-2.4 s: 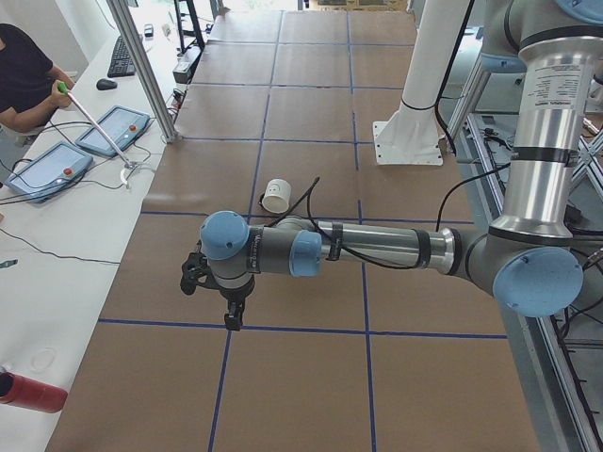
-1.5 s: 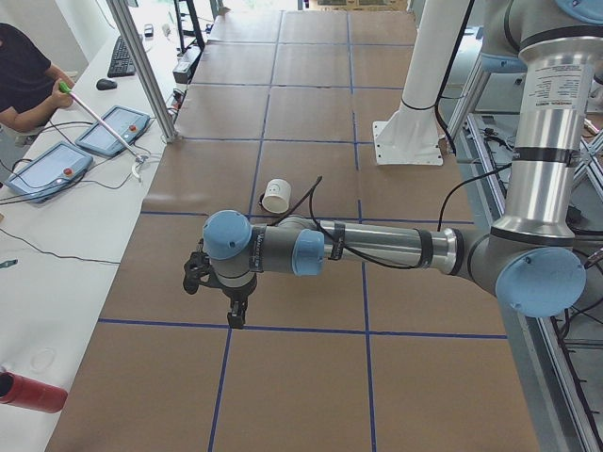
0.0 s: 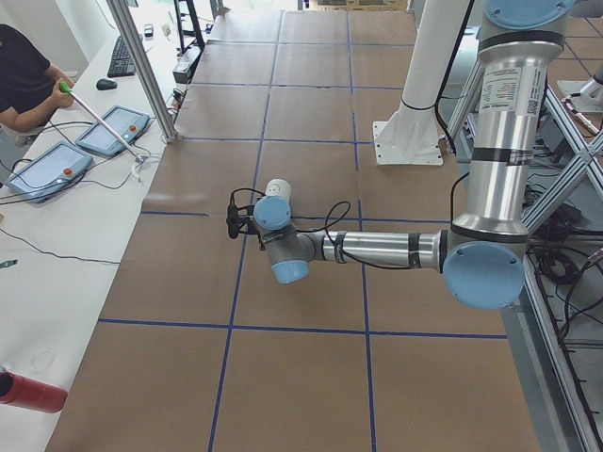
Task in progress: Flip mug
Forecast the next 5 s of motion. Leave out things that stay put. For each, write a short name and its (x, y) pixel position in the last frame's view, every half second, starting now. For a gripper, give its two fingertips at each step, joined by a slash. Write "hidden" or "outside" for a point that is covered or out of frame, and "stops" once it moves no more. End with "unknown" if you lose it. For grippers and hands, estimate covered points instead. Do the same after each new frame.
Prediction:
white mug with black handle: (276, 196) (276, 196) (276, 196) (276, 196) (276, 196) (276, 196) (274, 192) (274, 191) (274, 187) (272, 172) (270, 156)
robot gripper: (262, 218)/(262, 226) (265, 199)/(265, 207) (269, 180)/(269, 189) (269, 180)/(269, 189) (269, 180)/(269, 189) (269, 180)/(269, 188) (271, 177)/(271, 183) (274, 177)/(274, 182) (276, 174)/(276, 179) (274, 160)/(274, 165) (273, 146)/(273, 150)

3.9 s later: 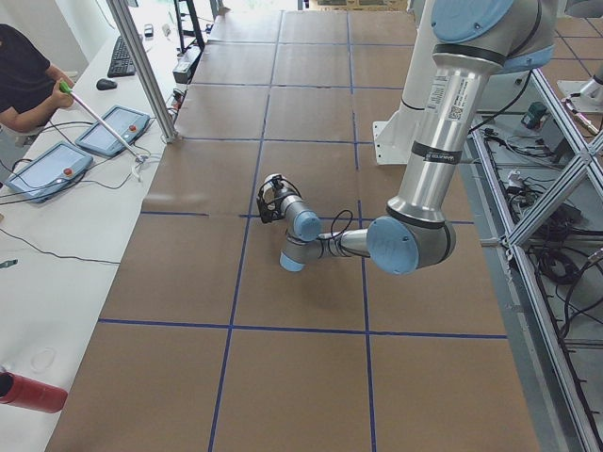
white mug with black handle: (274, 190) (272, 175) (270, 159) (269, 143) (278, 138) (282, 134) stops
robot gripper: (276, 177)/(276, 182) (275, 163)/(275, 167) (273, 149)/(273, 153) (271, 135)/(271, 139) (278, 130)/(278, 129) (280, 127)/(281, 123) stops

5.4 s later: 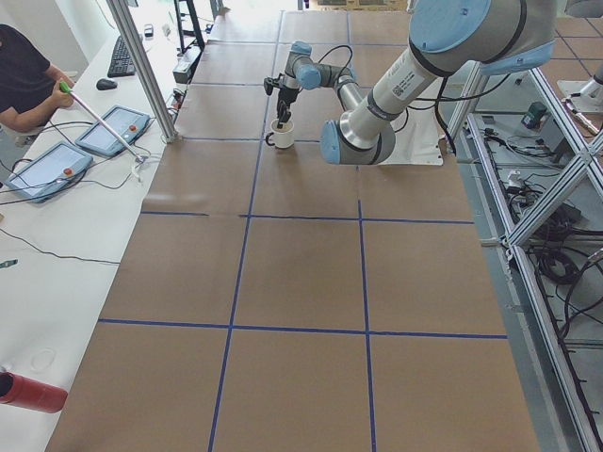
robot gripper: (279, 128)/(282, 121) (272, 124)/(274, 117) (265, 121)/(267, 115) (258, 143)/(261, 138) (260, 217)/(264, 212) (264, 295)/(269, 290) (265, 360)/(271, 355) (260, 352)/(266, 348) (256, 347)/(261, 343) (252, 342)/(257, 337) (253, 348)/(258, 343)

